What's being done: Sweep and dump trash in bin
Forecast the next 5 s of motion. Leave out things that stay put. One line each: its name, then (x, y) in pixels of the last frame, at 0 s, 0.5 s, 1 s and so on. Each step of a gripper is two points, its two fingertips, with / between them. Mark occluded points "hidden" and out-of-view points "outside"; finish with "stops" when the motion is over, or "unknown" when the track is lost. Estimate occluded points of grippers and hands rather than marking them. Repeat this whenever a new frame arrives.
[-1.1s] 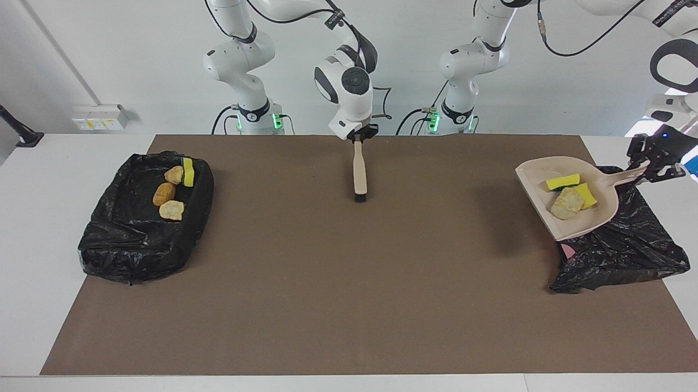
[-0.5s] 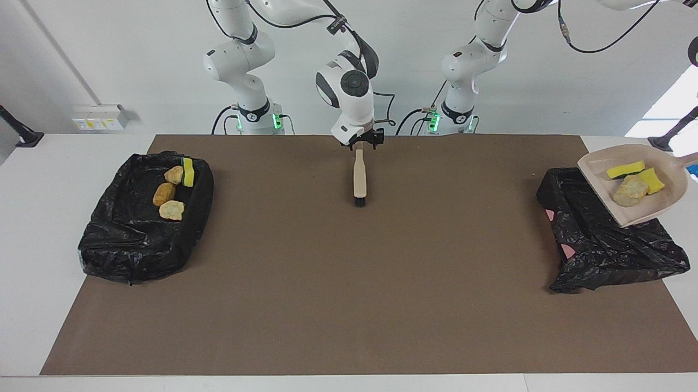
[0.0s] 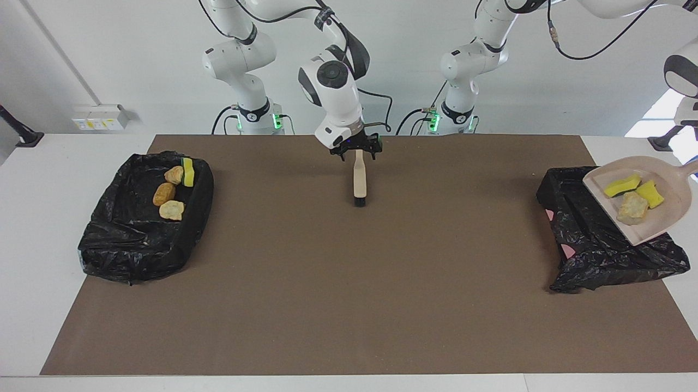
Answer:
beige dustpan: (642, 197) (658, 190) (654, 188) (619, 198) (575, 214) (520, 231) (453, 240) (395, 251) (373, 273) stops
long yellow sponge piece: (622, 185) (600, 194) (599, 200) (597, 203) hidden (597, 203) stops
short yellow sponge piece: (649, 194) (624, 211) (625, 219) hidden hidden (625, 219) stops
piece of bread: (631, 207) (592, 218) (585, 218) (585, 218) hidden (585, 218) stops
robot's left gripper: outside outside outside (677, 148)/(689, 155) (609, 164)/(622, 170) (543, 176)/(556, 180) (468, 183)/(480, 186) (399, 199)/(410, 201) (370, 226)/(380, 227) (372, 228)/(403, 229) (425, 225)/(460, 224)
robot's right gripper: (346, 159)/(373, 157) (310, 169)/(340, 168) (283, 179)/(315, 176) (253, 180)/(287, 178) (220, 163)/(258, 163) (195, 147)/(235, 150) (183, 133)/(222, 138) (134, 114)/(173, 120) (137, 122)/(175, 126) (147, 117)/(185, 121) (147, 115)/(185, 118)

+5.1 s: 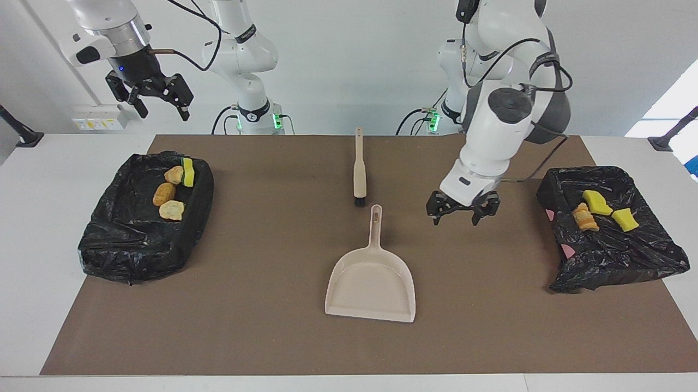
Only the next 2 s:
robot's left gripper: (438, 222)/(474, 222) (514, 190)/(552, 194) (534, 158)/(572, 162) (534, 148)/(572, 152) (533, 147)/(571, 151)

